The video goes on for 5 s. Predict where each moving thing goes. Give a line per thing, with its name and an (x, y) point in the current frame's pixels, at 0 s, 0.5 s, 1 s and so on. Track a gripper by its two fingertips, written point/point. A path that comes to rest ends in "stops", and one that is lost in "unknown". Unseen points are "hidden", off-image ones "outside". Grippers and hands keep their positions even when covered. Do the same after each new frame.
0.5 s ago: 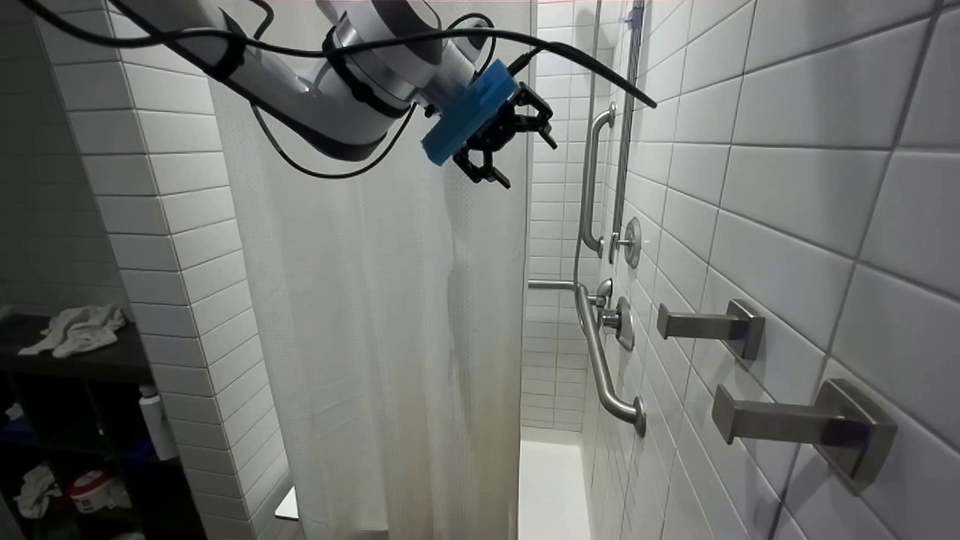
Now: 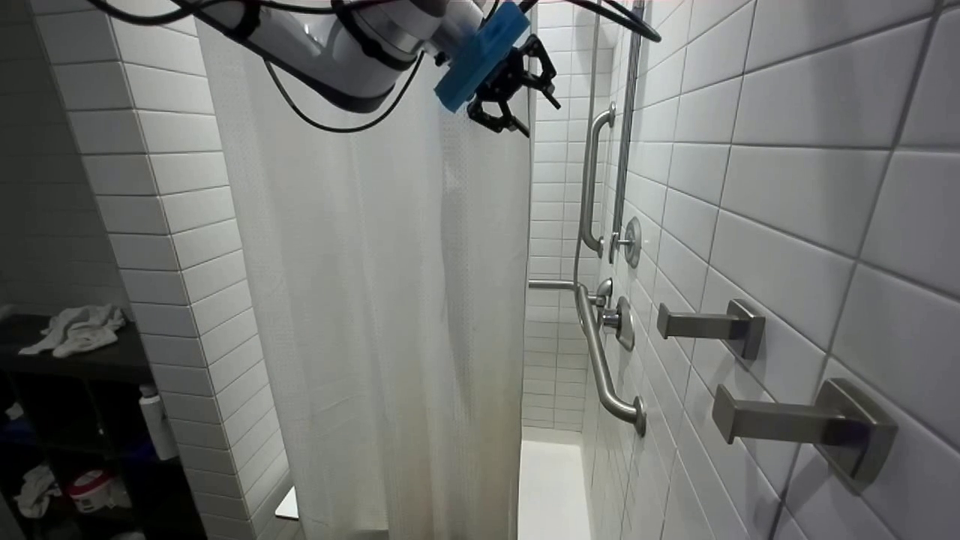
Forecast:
white shower curtain: (387, 255) (390, 254) (393, 254) (397, 253) (401, 252) (405, 252) (411, 251) (419, 251) stops
gripper: (557, 106)/(531, 133) (555, 88)/(553, 90) (552, 99)/(552, 100) (564, 101)/(564, 101) (573, 102)/(573, 102) (579, 105)/(579, 105) (600, 103)/(599, 103) (619, 107)/(618, 107) (634, 110)/(634, 110) (628, 112)/(628, 112) (625, 112)/(624, 113)

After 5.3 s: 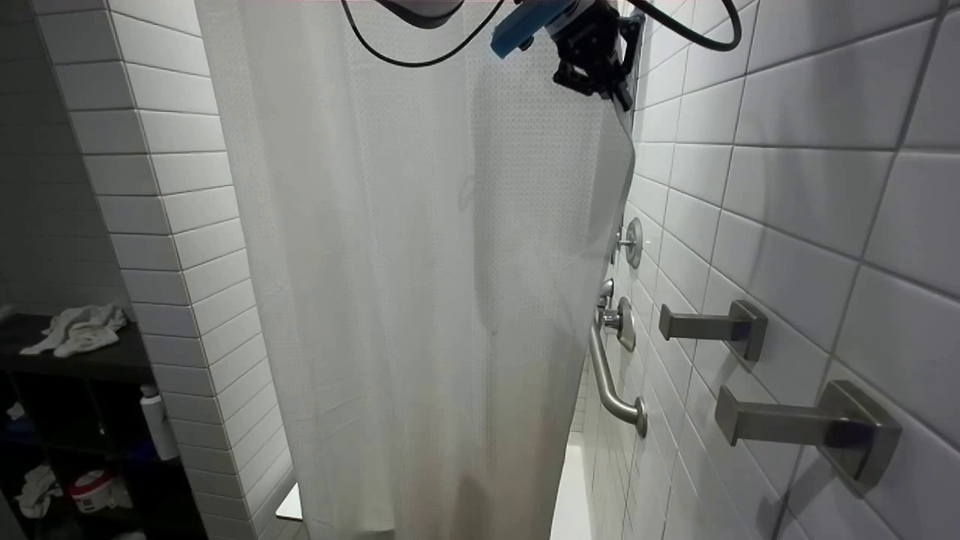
white shower curtain: (423, 249) (427, 250) (432, 250) (435, 251) (436, 251) (435, 251) (429, 251) (400, 252) stops
gripper: (629, 112)/(629, 112) (638, 111)/(638, 111) (648, 109)/(648, 109) (653, 108)/(653, 108) (657, 107)/(657, 107) (656, 107)/(655, 107) (648, 127)/(644, 127) (654, 336)/(621, 316) (657, 413)/(601, 381) stops

